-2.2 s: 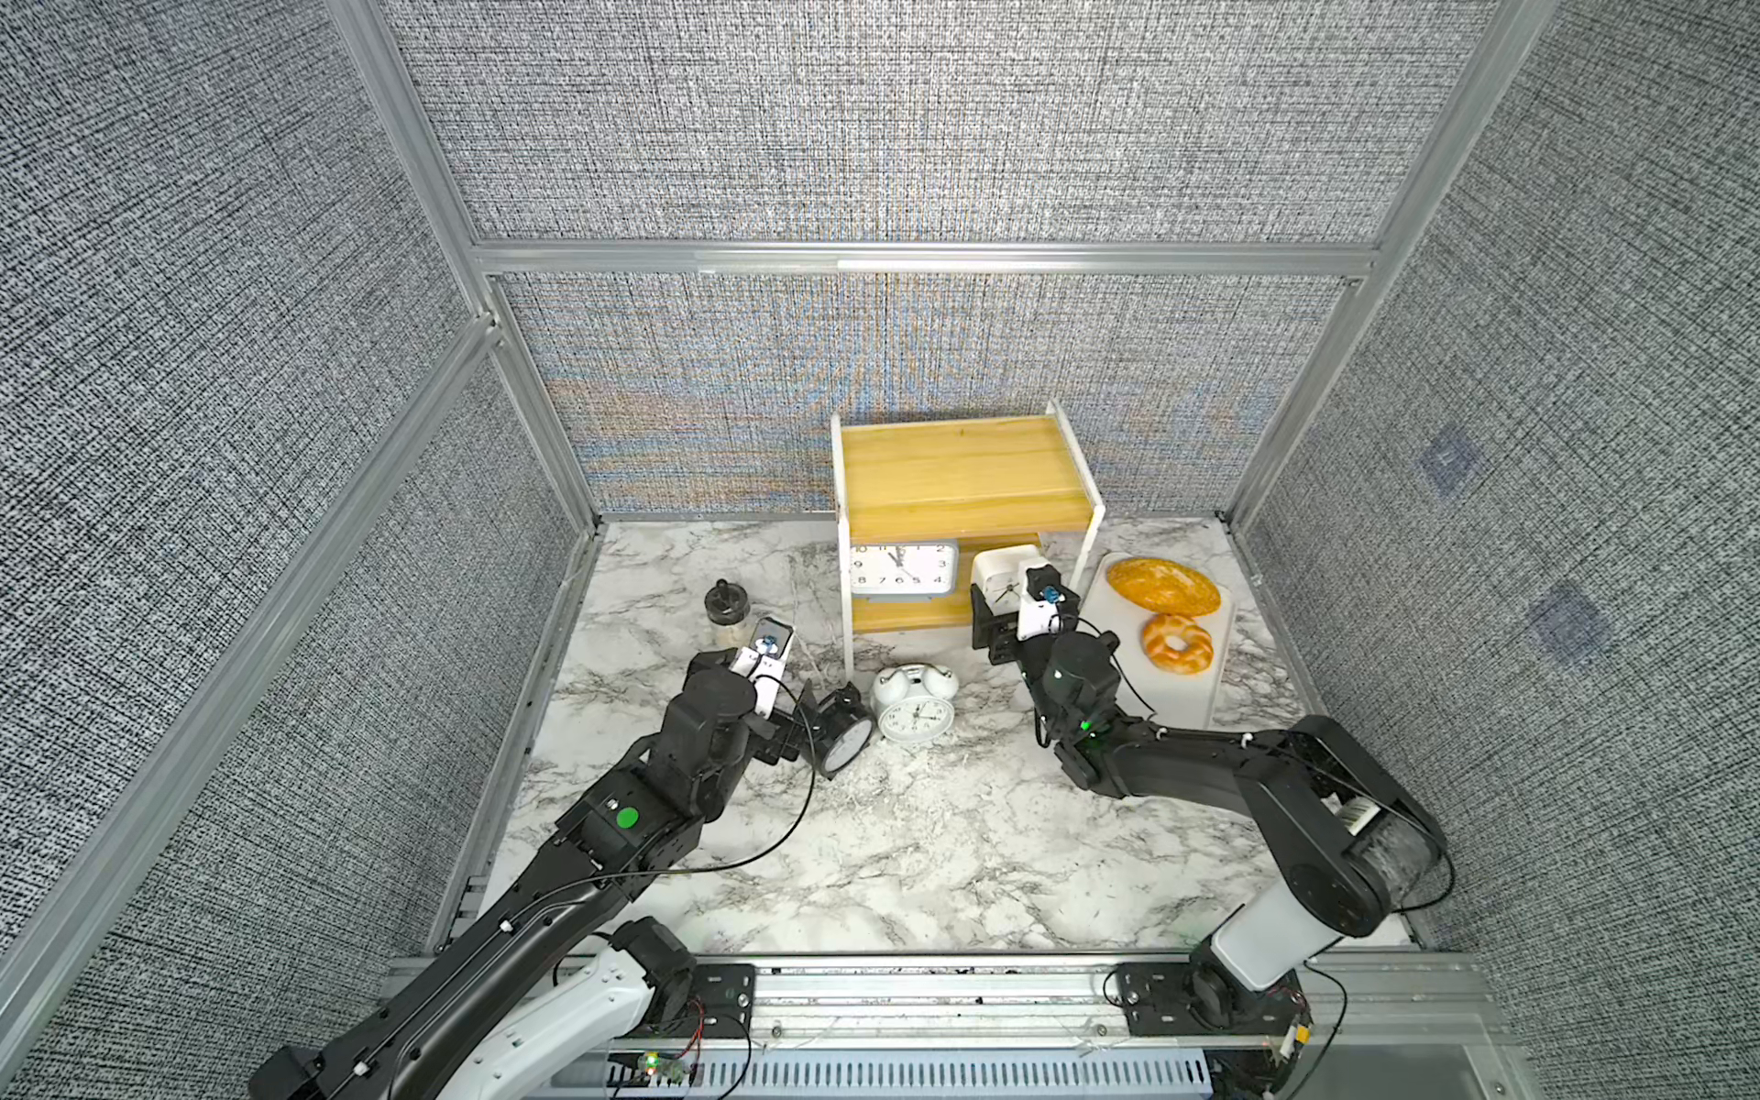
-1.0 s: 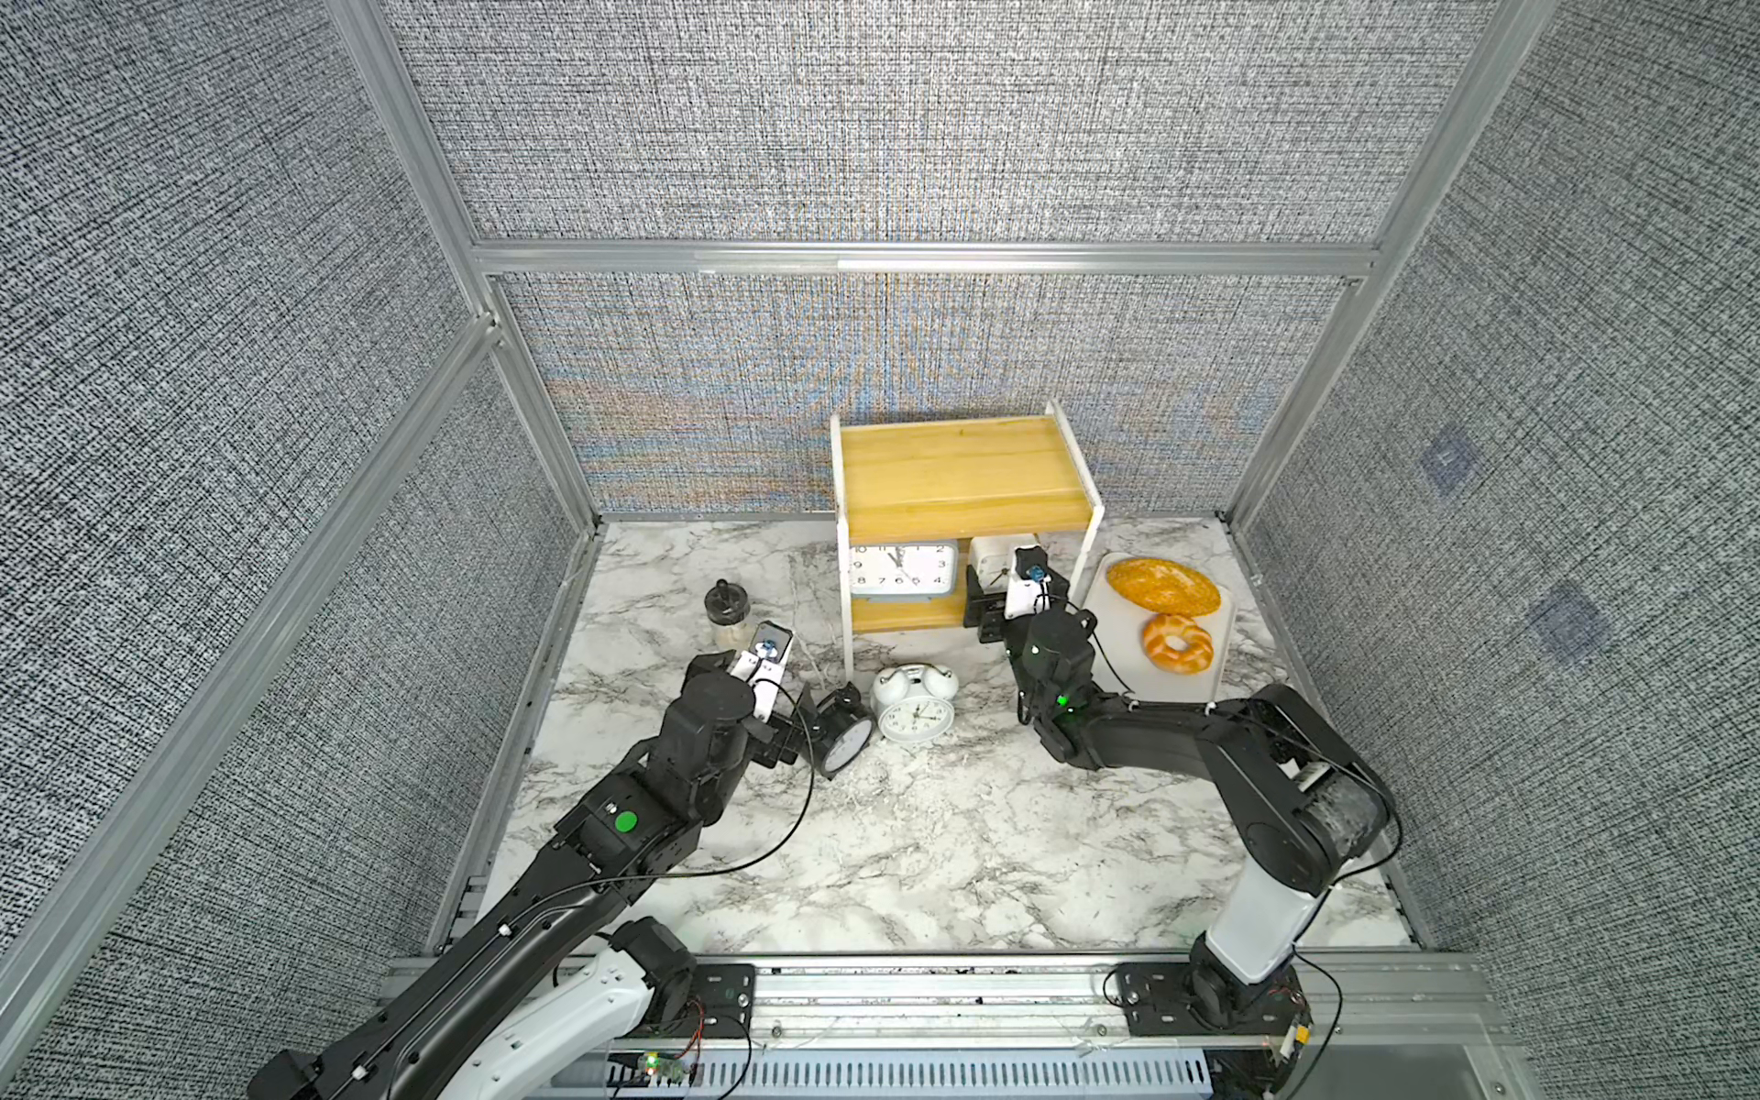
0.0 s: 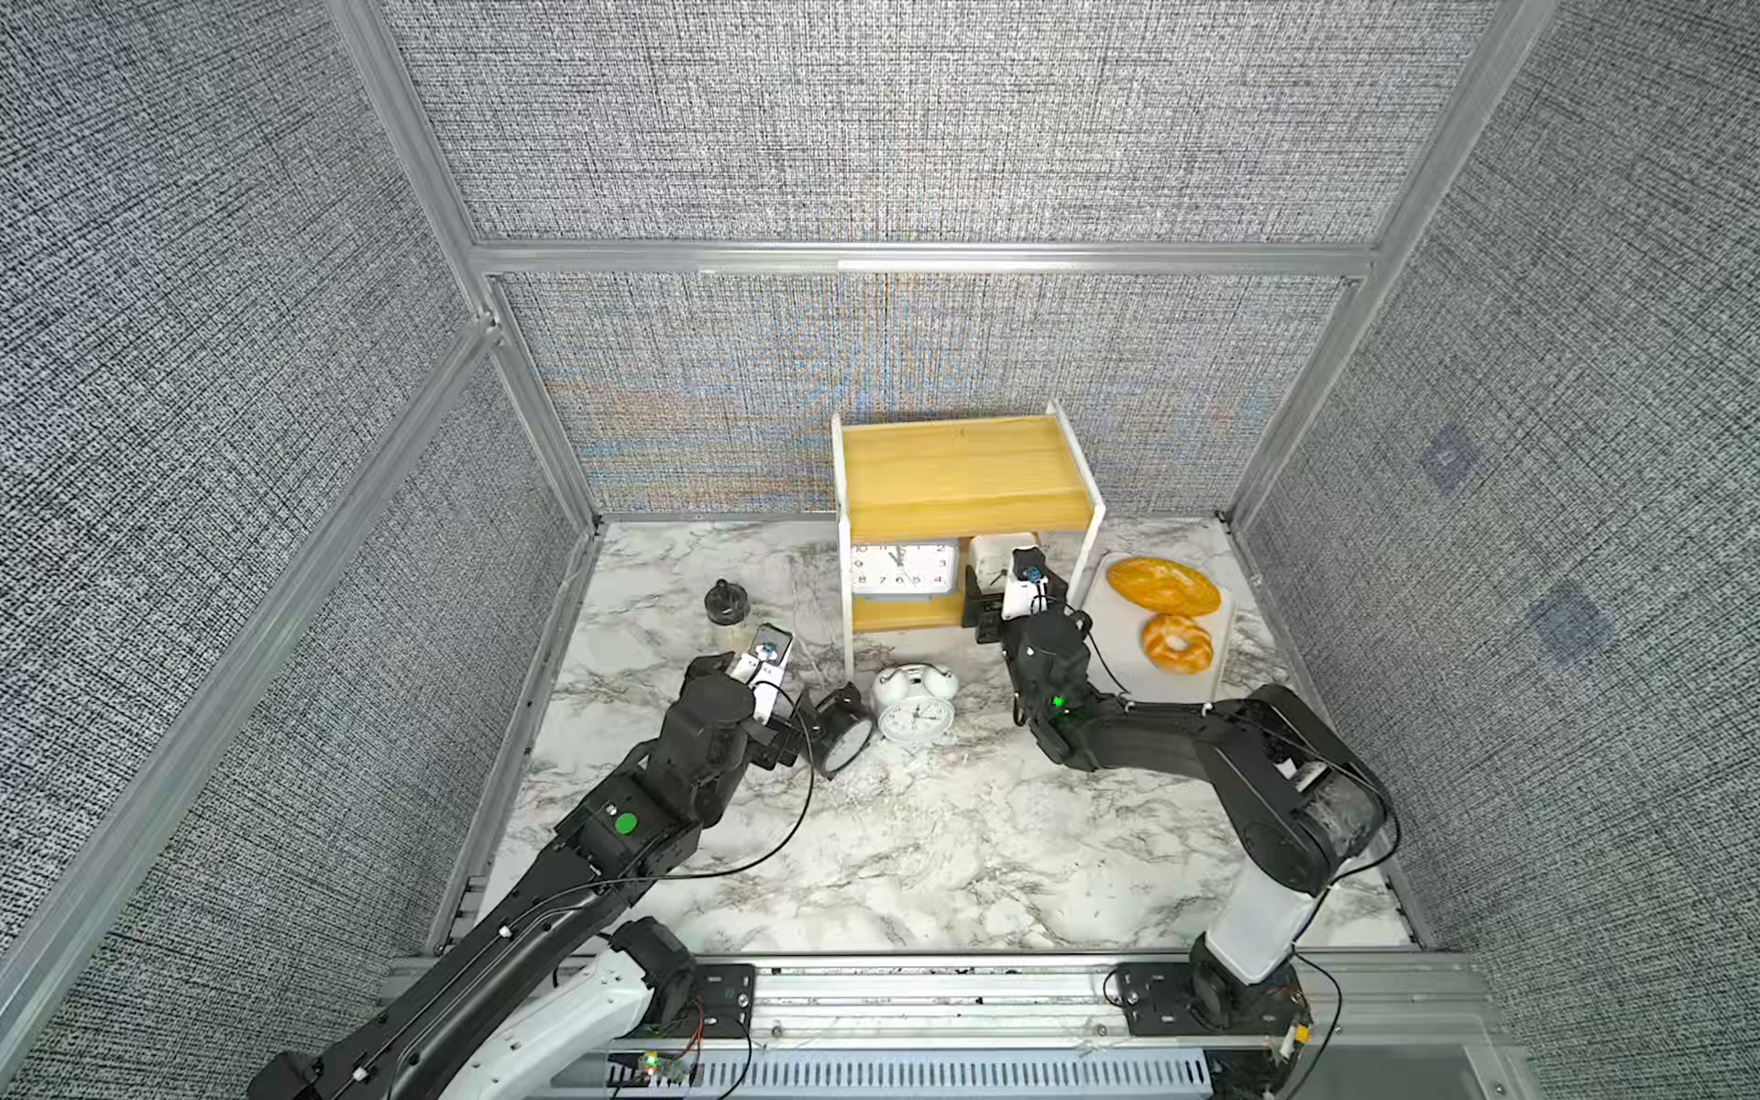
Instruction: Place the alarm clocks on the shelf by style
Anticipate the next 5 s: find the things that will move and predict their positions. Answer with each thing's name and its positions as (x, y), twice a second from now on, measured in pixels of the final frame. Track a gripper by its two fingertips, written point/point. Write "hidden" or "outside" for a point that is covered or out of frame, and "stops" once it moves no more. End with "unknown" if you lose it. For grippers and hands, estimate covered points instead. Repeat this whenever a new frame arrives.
robot's right gripper: (973, 568)/(1034, 563) (970, 576)/(1038, 569) (975, 591)/(1045, 584) (975, 594)/(1045, 586) (976, 613)/(1047, 600) (997, 612)/(1013, 607) (986, 594)/(996, 591) (979, 586)/(990, 582) (988, 595)/(1003, 590) (1021, 627)/(1047, 619) (1061, 688)/(1119, 675)

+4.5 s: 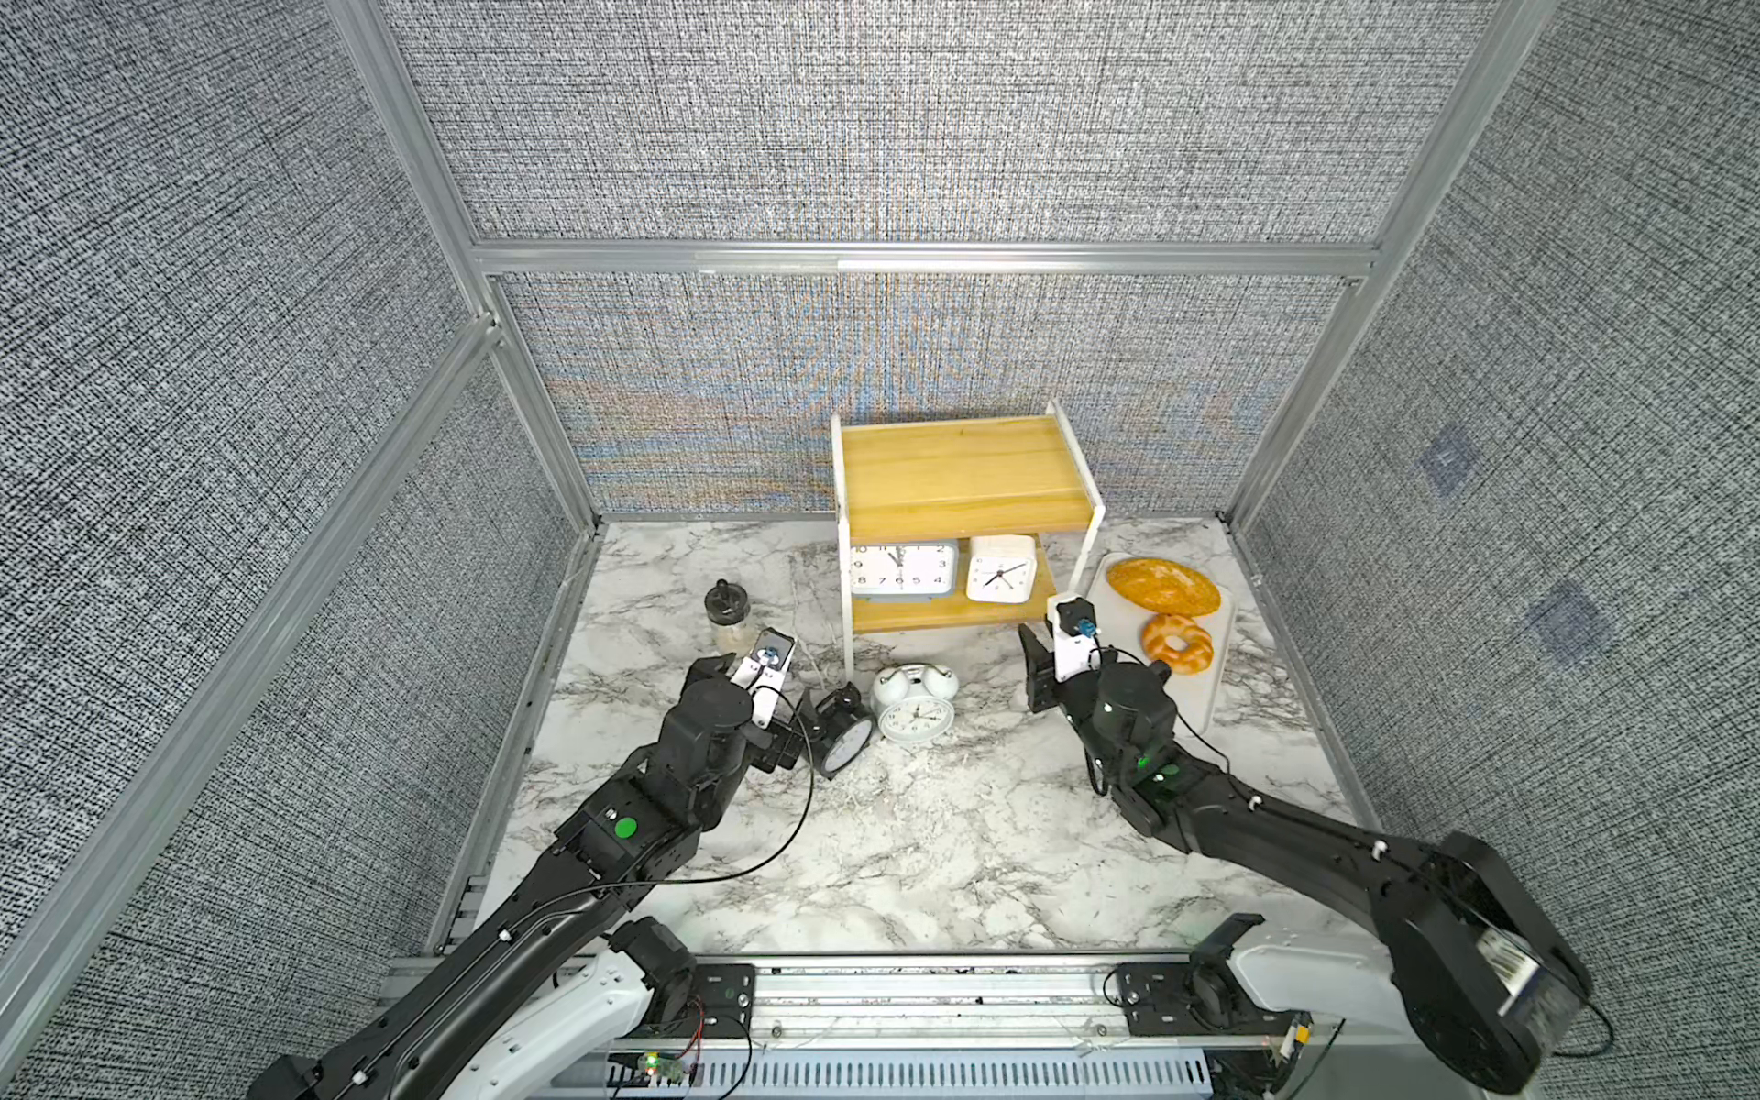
black twin-bell alarm clock: (839, 731) (839, 731) (839, 731) (839, 731) (839, 731) (837, 731) (820, 720) (785, 697) (754, 682) (759, 680) (796, 671)
robot's left gripper: (733, 658)/(804, 692) (731, 662)/(804, 692) (740, 667)/(806, 689) (789, 680)/(831, 700) (809, 688)/(840, 705) (822, 700)/(838, 709) (816, 696)/(821, 698) (769, 675)/(775, 677) (738, 657)/(745, 659) (741, 661)/(747, 663) (766, 649)/(772, 652)
robot's right gripper: (1021, 627)/(1047, 619) (1061, 688)/(1119, 675) (1077, 704)/(1137, 696) (1070, 703)/(1129, 694) (1069, 702)/(1129, 694) (1068, 704)/(1128, 695) (1068, 704)/(1128, 696) (1065, 706)/(1123, 696) (1065, 644)/(1114, 629) (1066, 569)/(1107, 556) (1063, 553)/(1076, 548)

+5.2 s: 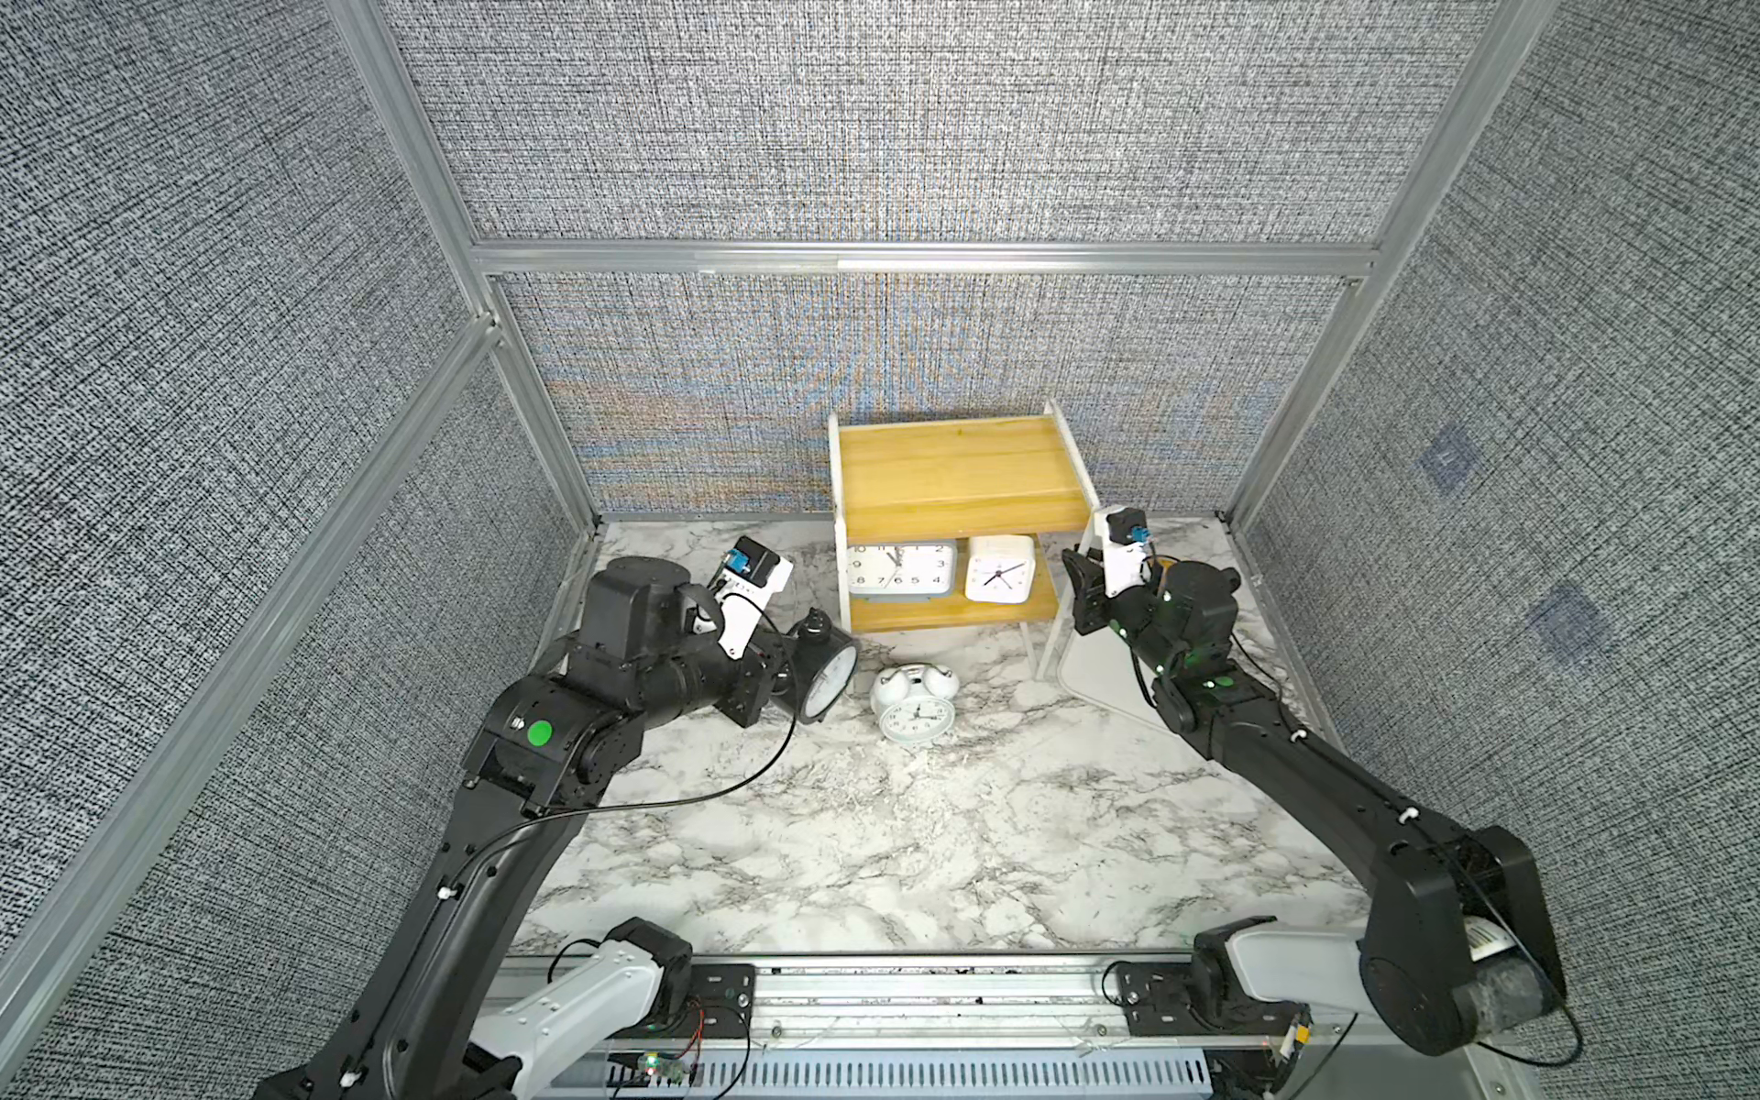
black twin-bell alarm clock: (817, 665) (853, 641) (880, 646) (935, 690) (943, 696) (946, 698) (946, 698) (957, 696) stops
robot's left gripper: (787, 641)/(792, 644) (815, 611)/(820, 615) (848, 610)/(852, 614) (916, 647)/(918, 653) (933, 655)/(935, 661) (940, 658)/(941, 664) (939, 658)/(940, 664) (907, 620)/(931, 681) (900, 627)/(917, 686) (921, 627)/(930, 682) (931, 641)/(934, 678)
robot's right gripper: (1063, 554)/(1074, 550) (1056, 558)/(1066, 555) (1051, 571)/(1102, 548) (999, 645)/(1019, 591) (980, 682)/(983, 624) (966, 686)/(966, 641) (964, 680)/(964, 655) (973, 674)/(974, 651) stops

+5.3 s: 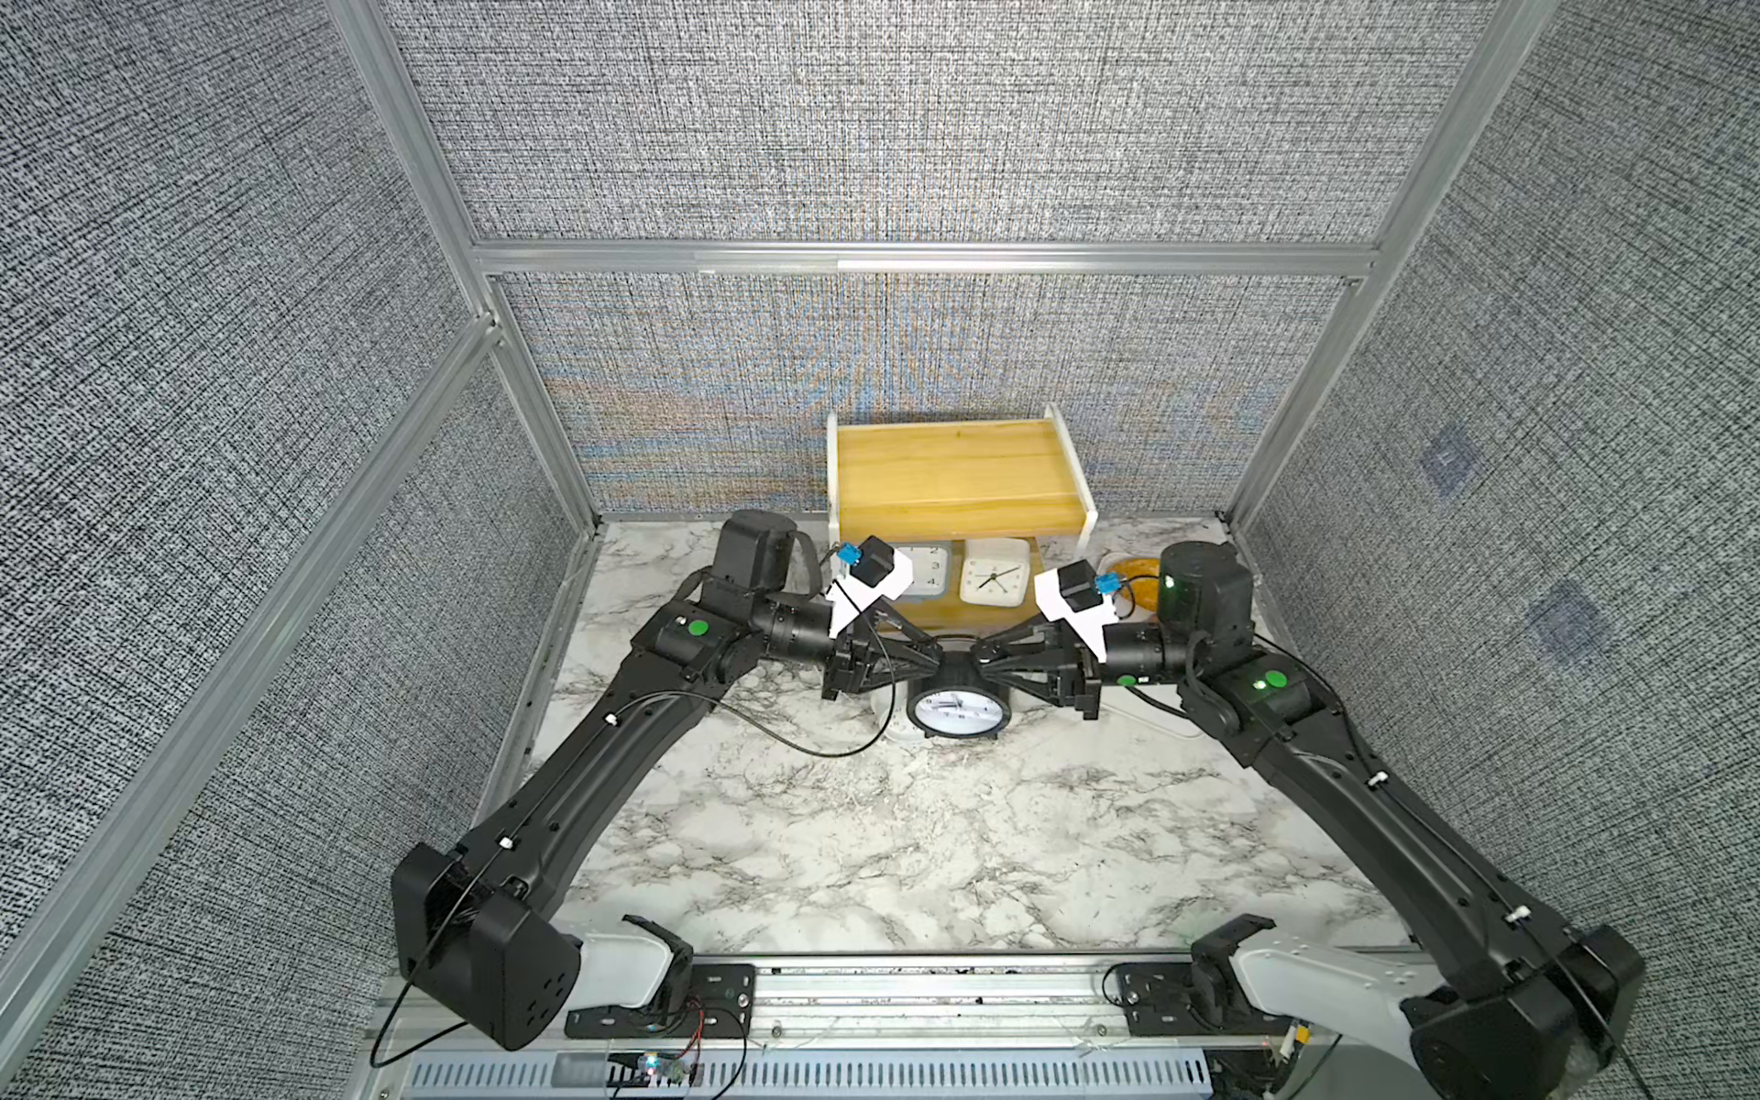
black twin-bell alarm clock: (960, 693) (963, 693) (958, 691) (953, 687) (945, 643) (928, 536) (920, 495) (915, 474) (910, 454) stops
robot's left gripper: (933, 646)/(935, 668) (935, 647)/(936, 674) (932, 655)/(932, 673) (927, 647)/(930, 665) (915, 614)/(922, 634) (888, 505)/(903, 519) (888, 438)/(906, 450) (889, 424)/(906, 436) (881, 422)/(898, 432) (871, 419)/(905, 437) (852, 427)/(907, 463)
robot's right gripper: (982, 670)/(982, 647) (983, 670)/(983, 647) (982, 671)/(982, 648) (980, 671)/(985, 625) (1007, 651)/(1033, 596) (1039, 628)/(1081, 588) (1045, 633)/(1088, 595) (1044, 637)/(1086, 601) (1041, 636)/(1082, 600) stops

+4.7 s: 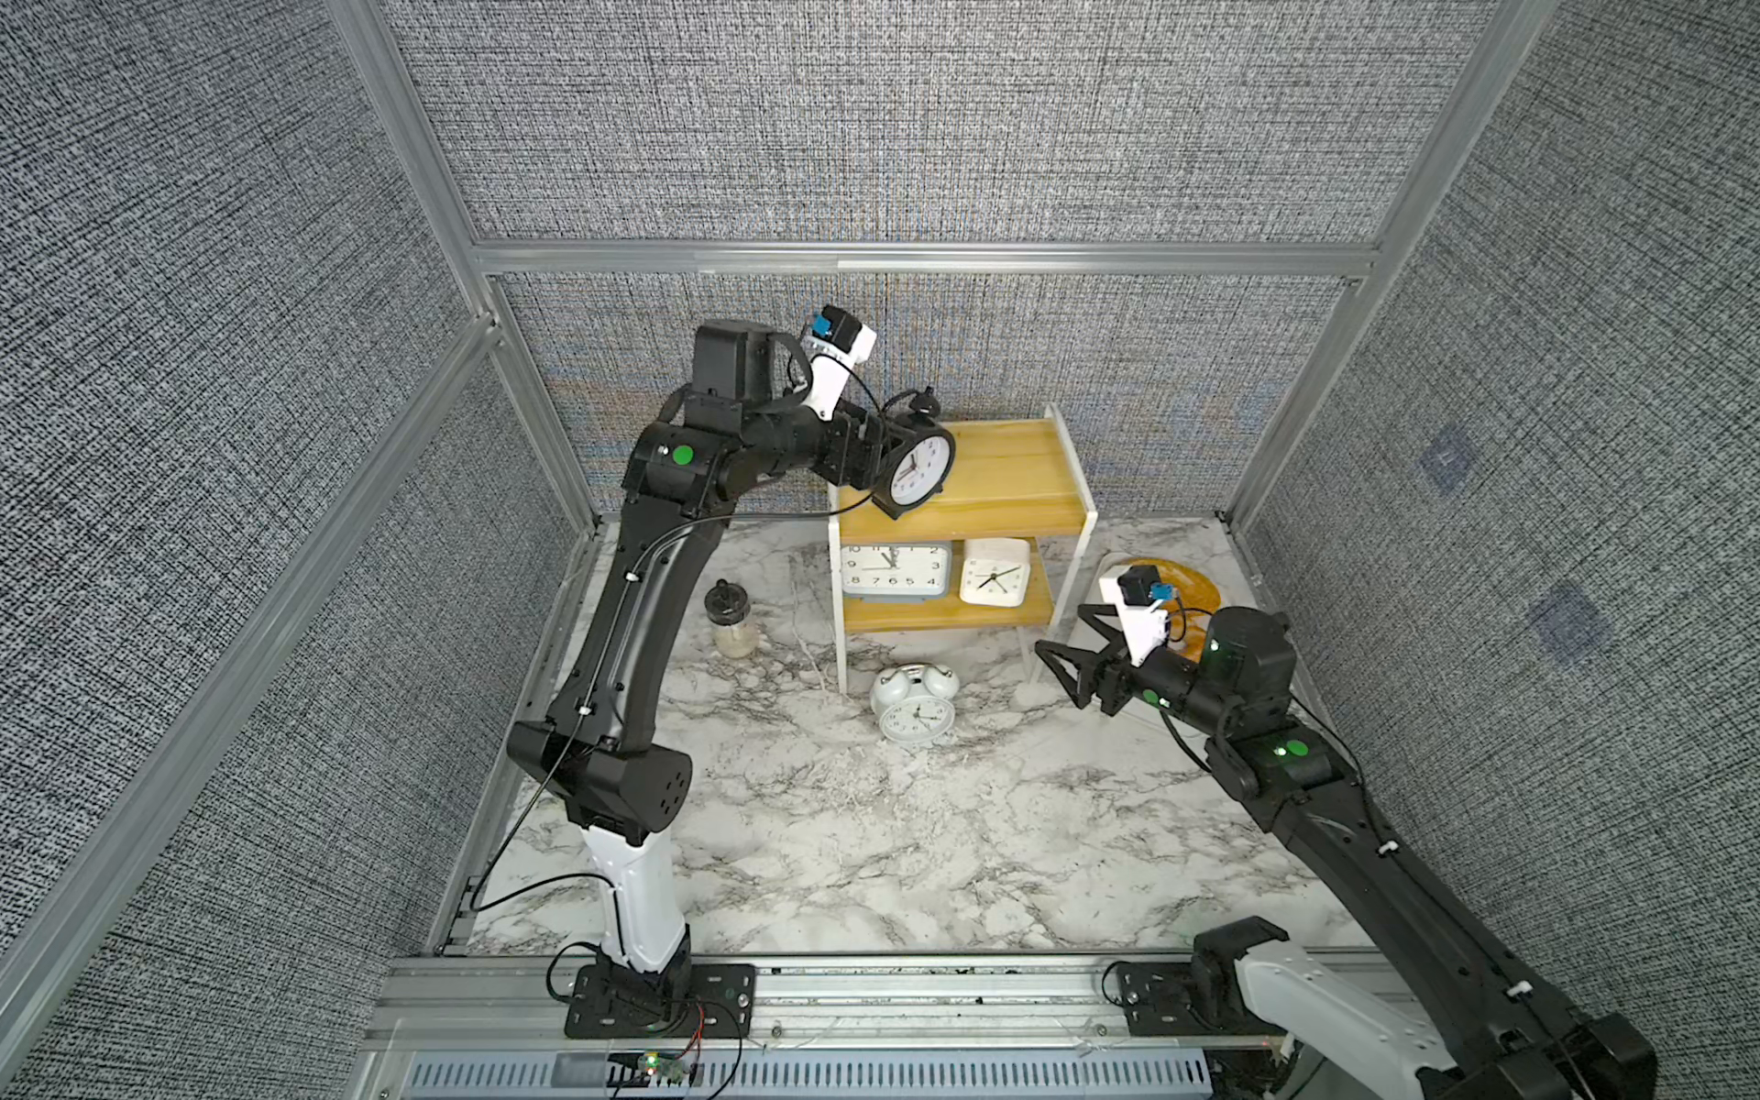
robot's left gripper: (864, 414)/(912, 439) (850, 440)/(904, 482) (846, 448)/(897, 491) (831, 445)/(880, 486) (817, 440)/(867, 479) (807, 441)/(861, 481) (777, 466)/(841, 515) (812, 626)/(847, 661) (876, 658)/(895, 678) (888, 658)/(905, 678) (902, 666)/(910, 677)
robot's right gripper: (1037, 645)/(1078, 611) (1035, 646)/(1076, 613) (1037, 645)/(1077, 612) (1037, 645)/(1078, 612) (1037, 645)/(1078, 612) (1037, 645)/(1078, 612) (1036, 662)/(1076, 627) (1032, 701)/(1069, 665) (1029, 720)/(1065, 688) stops

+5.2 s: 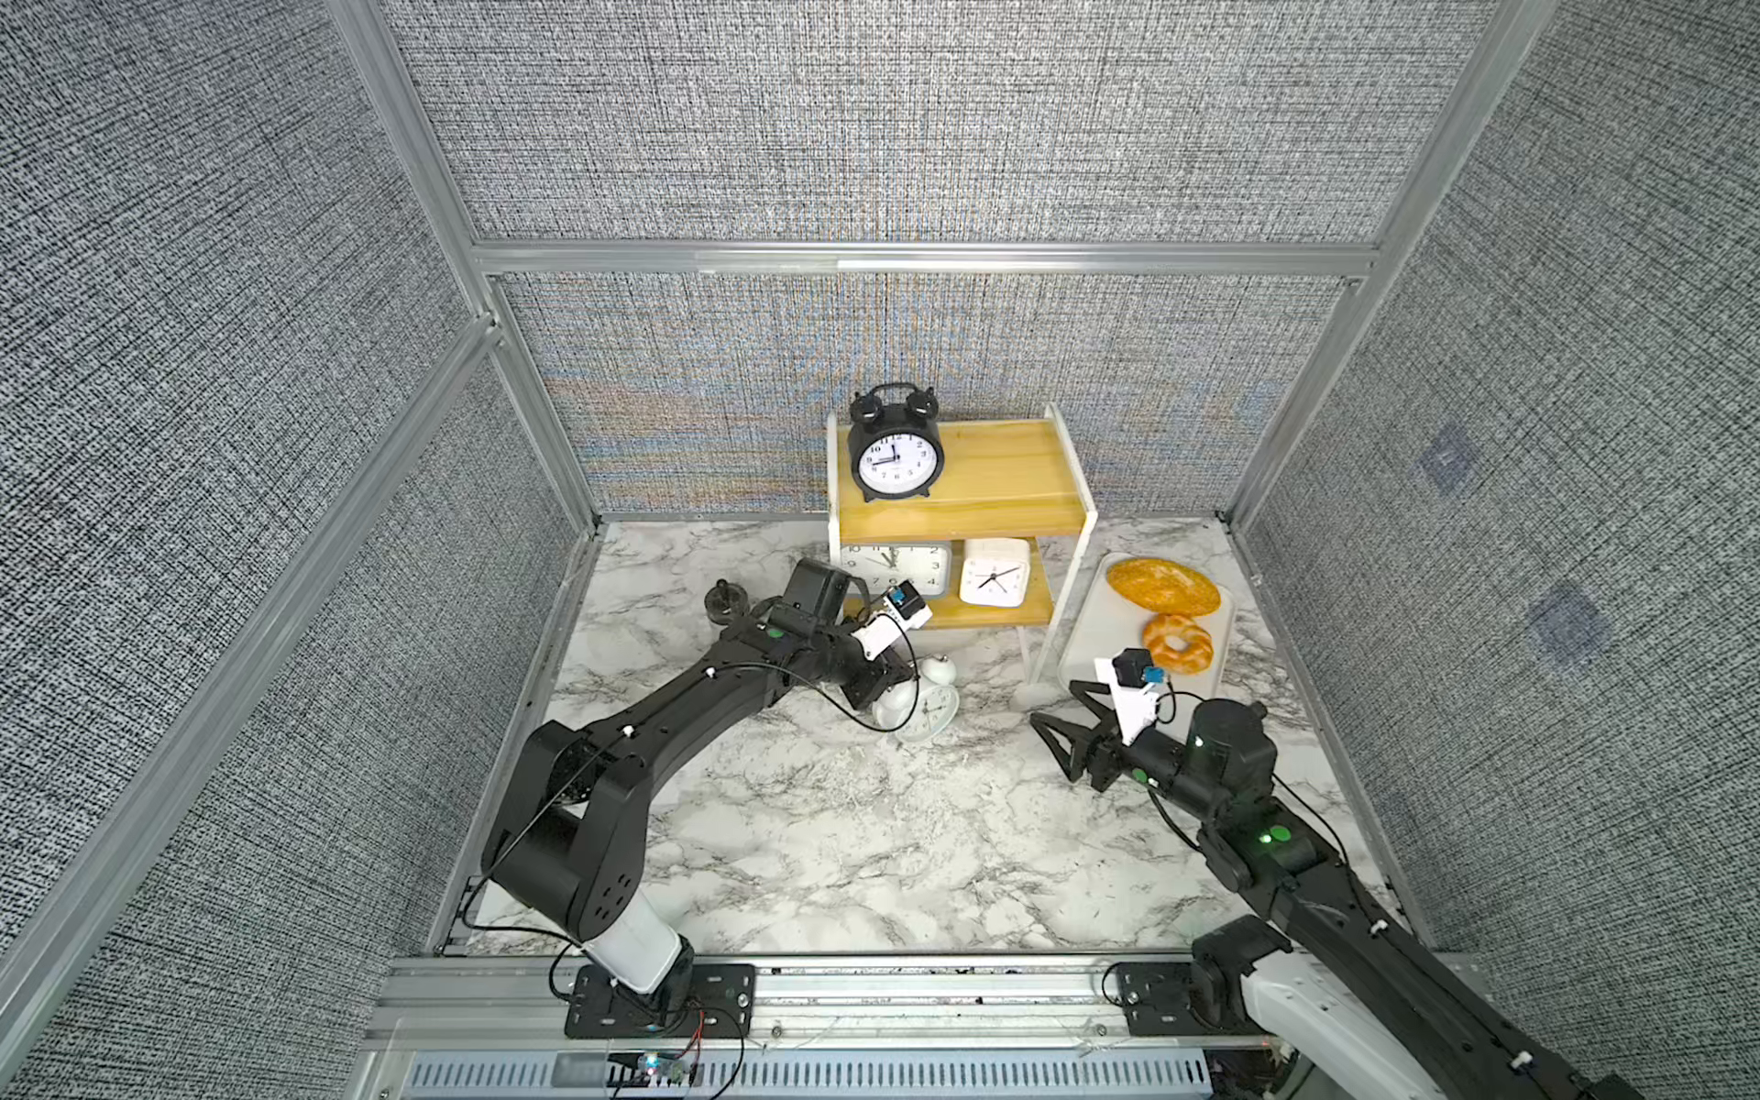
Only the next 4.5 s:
white twin-bell alarm clock: (919, 698) (918, 716) (931, 758) (934, 773) (932, 778) (931, 777) (934, 776) (949, 760) (971, 697) (996, 598)
robot's left gripper: (909, 671)/(911, 675) (905, 679)/(907, 683) (910, 726)/(911, 730) (918, 737)/(917, 742) (919, 739)/(918, 744) (920, 738)/(919, 743) (922, 732)/(921, 740) (912, 691)/(913, 751) (840, 639)/(869, 693) (804, 629)/(842, 676)
robot's right gripper: (1031, 717)/(1068, 687) (1013, 735)/(1044, 699) (978, 769)/(992, 716) (960, 782)/(969, 728) (953, 782)/(961, 737) (952, 775)/(960, 736) (955, 769)/(963, 733) (966, 757)/(979, 722) (991, 704)/(1009, 670) (1019, 608)/(1041, 572)

